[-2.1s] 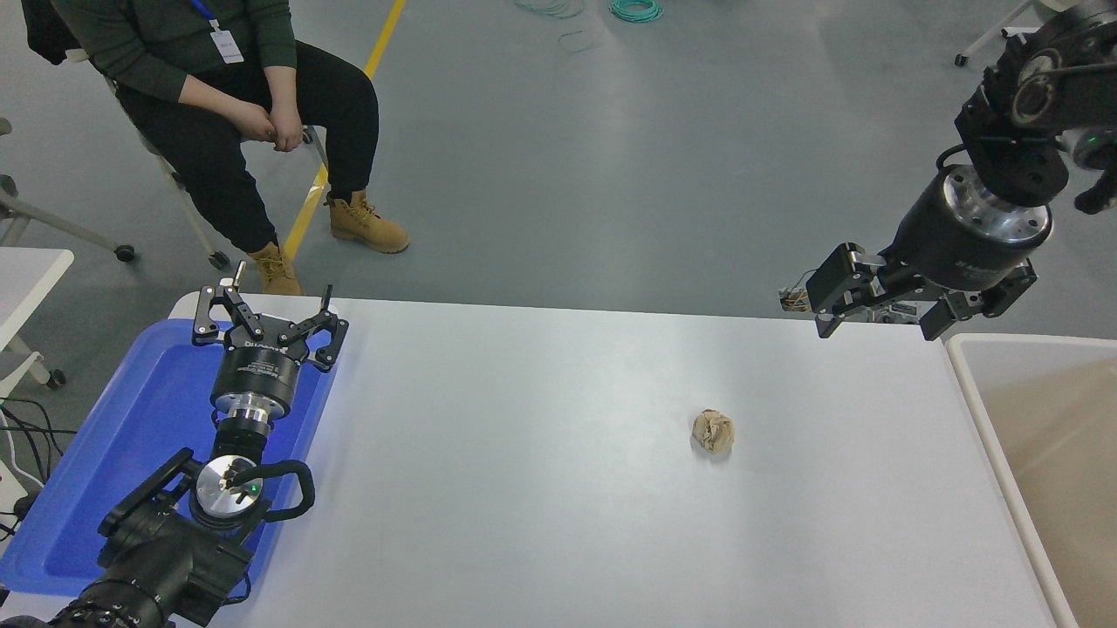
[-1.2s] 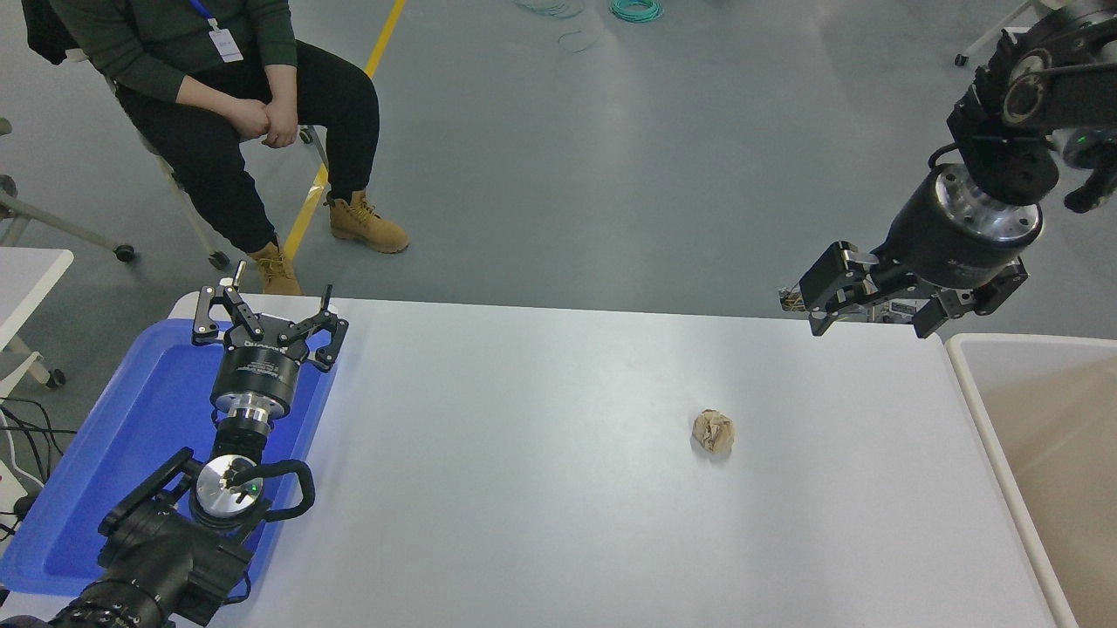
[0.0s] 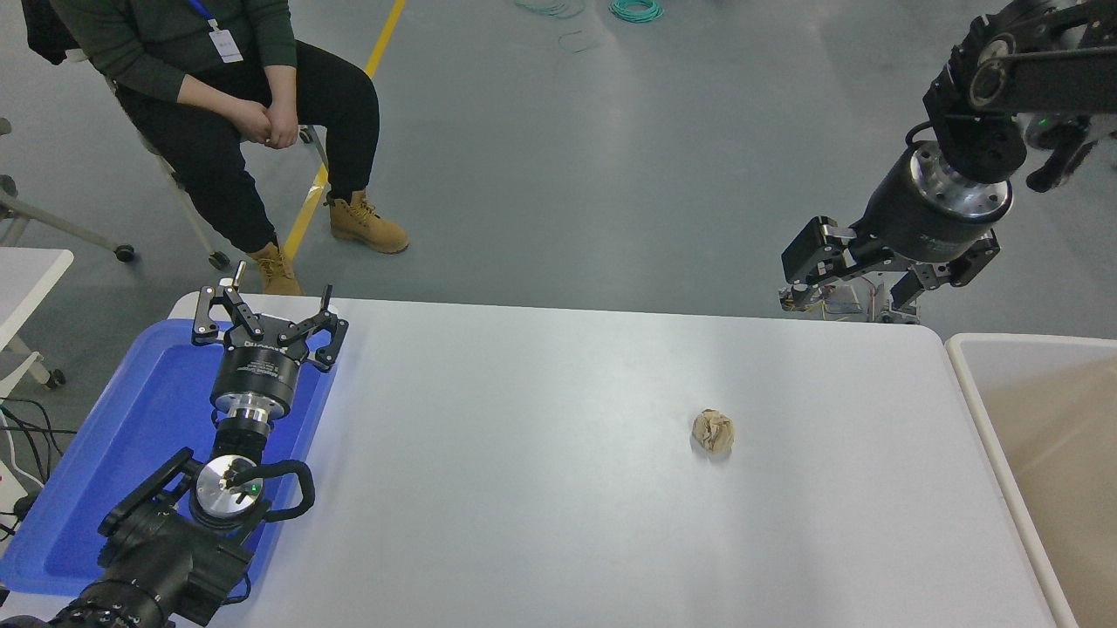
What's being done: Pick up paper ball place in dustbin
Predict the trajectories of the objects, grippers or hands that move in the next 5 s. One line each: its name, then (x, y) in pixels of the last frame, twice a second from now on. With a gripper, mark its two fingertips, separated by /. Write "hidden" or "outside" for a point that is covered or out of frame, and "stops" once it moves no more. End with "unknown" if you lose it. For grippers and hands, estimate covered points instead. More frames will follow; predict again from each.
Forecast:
robot's right gripper: (803, 296)/(896, 299) (773, 291)/(858, 293) (712, 311)/(786, 310) (683, 334)/(750, 340) (705, 366)/(770, 372) (707, 388)/(771, 396) (702, 405)/(765, 415) (703, 418)/(766, 428) (699, 421)/(761, 429) (713, 430)/(745, 433) (721, 437)/(721, 437)

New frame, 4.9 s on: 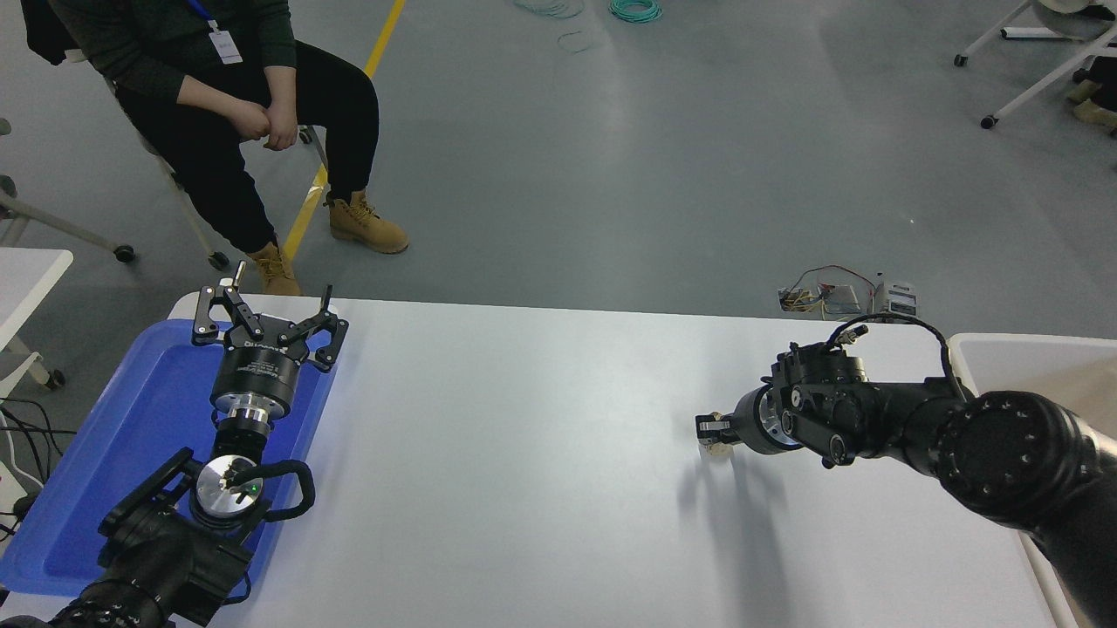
crumpled brown paper ball: (717, 436) (710, 426) (688, 378) (725, 292) (762, 221) (818, 204) (943, 198) (1105, 211) hidden hidden (1112, 475)
robot's right gripper: (721, 436)/(721, 436) (716, 427)/(716, 427) (690, 376)/(690, 376) (732, 286)/(732, 286) (775, 209)/(775, 209) (799, 203)/(799, 203) (966, 187)/(966, 187) outside outside outside outside

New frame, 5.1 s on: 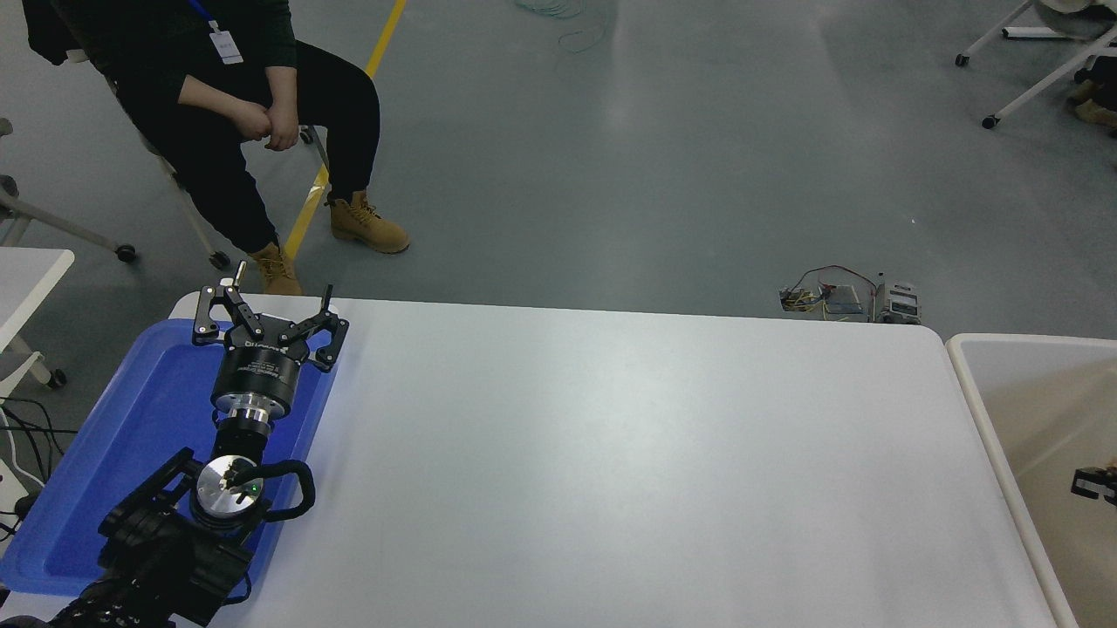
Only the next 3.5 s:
robot's right gripper: outside (1088, 470)/outside (1083, 443)/outside (1060, 330)/outside (1044, 204)/(1067, 267) (1027, 77)/(984, 150) (976, 122)/(910, 182) (929, 214)/(862, 259)

